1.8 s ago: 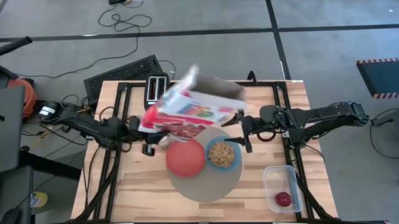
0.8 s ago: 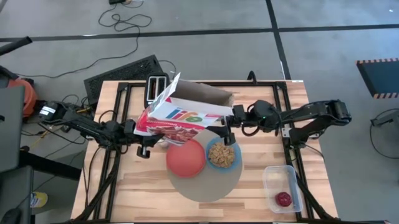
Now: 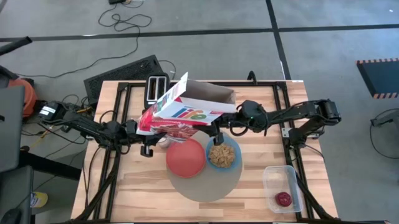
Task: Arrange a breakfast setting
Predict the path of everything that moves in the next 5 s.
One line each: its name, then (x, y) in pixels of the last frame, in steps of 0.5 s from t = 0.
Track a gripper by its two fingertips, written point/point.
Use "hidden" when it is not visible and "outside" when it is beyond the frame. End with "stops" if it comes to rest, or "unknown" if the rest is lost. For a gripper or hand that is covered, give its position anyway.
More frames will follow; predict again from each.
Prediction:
red and white cereal box: (186, 110) (189, 114) (216, 102) (255, 77) (264, 77) (266, 84) (268, 86) (267, 86) (263, 85) stops
robot's left gripper: (166, 124)/(166, 131) (167, 124)/(167, 133) (173, 126)/(173, 138) (173, 126)/(174, 137) stops
robot's right gripper: (193, 125)/(192, 114) (196, 122)/(195, 117) (223, 109)/(224, 105) (261, 90)/(262, 87) (271, 88)/(274, 86) (267, 96)/(270, 95) (267, 100)/(270, 99) (263, 101)/(272, 99) (259, 102)/(268, 99) stops

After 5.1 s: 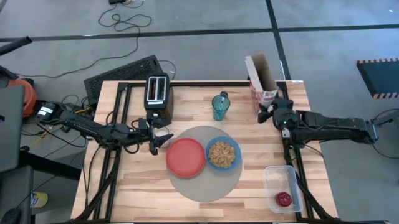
red and white cereal box: (262, 85) (261, 84) (258, 86) (259, 88) (259, 90) (255, 92) (252, 92) (253, 92) (250, 93) (251, 91) (254, 91)
robot's left gripper: (172, 123)/(173, 134) (172, 123)/(173, 134) (173, 124)/(175, 135) (177, 125)/(179, 136) stops
robot's right gripper: (259, 104)/(268, 100) (257, 101)/(266, 96) (261, 98)/(264, 97) (266, 100)/(266, 100) (263, 104)/(264, 104) (260, 106)/(261, 106) (257, 107)/(260, 105) (257, 103)/(264, 98) (257, 109)/(264, 103) (260, 112)/(266, 106) (264, 116)/(270, 110)

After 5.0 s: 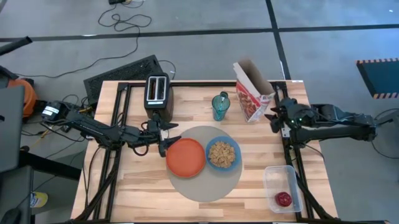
robot's left gripper: (179, 125)/(181, 136) (179, 126)/(181, 137) (179, 127)/(181, 138) (182, 127)/(184, 139) (167, 104)/(174, 114) (150, 87)/(158, 91) (153, 88)/(157, 90) stops
robot's right gripper: (264, 116)/(270, 110) (264, 124)/(268, 118) (260, 137)/(262, 131) (257, 154)/(258, 146) (255, 156)/(256, 147) stops

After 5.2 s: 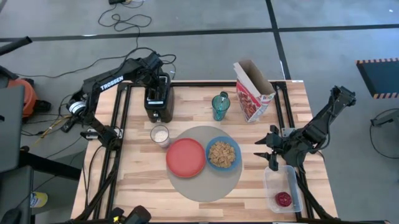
slice of toast: hidden hidden hidden (167, 89) (175, 97) (181, 114) (181, 132) (177, 150) (183, 155) (186, 158) (188, 158)
robot's left gripper: (154, 87)/(156, 88) (155, 87)/(155, 87) (153, 82)/(153, 82) (161, 79)/(161, 79) (173, 94)/(173, 94) (180, 114)/(180, 114) (182, 132)/(182, 132) (186, 144)/(186, 144) (185, 151)/(185, 151) (189, 156)/(189, 156) (191, 157)/(191, 160)
robot's right gripper: (254, 154)/(255, 144) (254, 154)/(255, 144) (254, 154)/(255, 144) (254, 154)/(255, 144) (254, 154)/(255, 144) (254, 154)/(254, 144) (250, 159)/(251, 149) (246, 164)/(247, 154) stops

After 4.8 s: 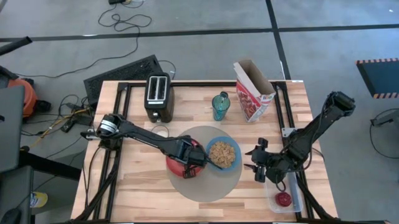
robot's left gripper: (191, 158)/(191, 158) (193, 155)/(194, 162) (198, 150)/(199, 159) (206, 156)/(206, 165) (204, 153)/(203, 162) (197, 150)/(197, 159) stops
robot's right gripper: (244, 165)/(245, 155) (244, 165)/(245, 155) (243, 164)/(245, 154) (242, 162)/(244, 152) (230, 157)/(232, 146) (209, 133)/(213, 123) (214, 103)/(218, 94) (219, 97)/(224, 89) (221, 95)/(225, 87) (222, 99)/(226, 91) (222, 97)/(223, 95)

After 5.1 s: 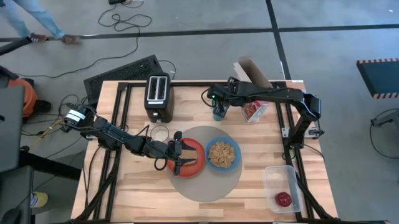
spoon with blue handle: hidden hidden hidden (219, 105) (224, 103) (232, 113) (236, 123) (236, 131) (229, 132) hidden hidden
robot's right gripper: (222, 97)/(223, 95) (220, 99)/(220, 98) (219, 97)/(219, 97) (223, 95)/(224, 94) (233, 91)/(233, 91) (242, 102)/(242, 101) (246, 107)/(246, 107) (244, 117)/(245, 117) (235, 122)/(235, 122) (229, 90)/(229, 89) (220, 97)/(220, 96)

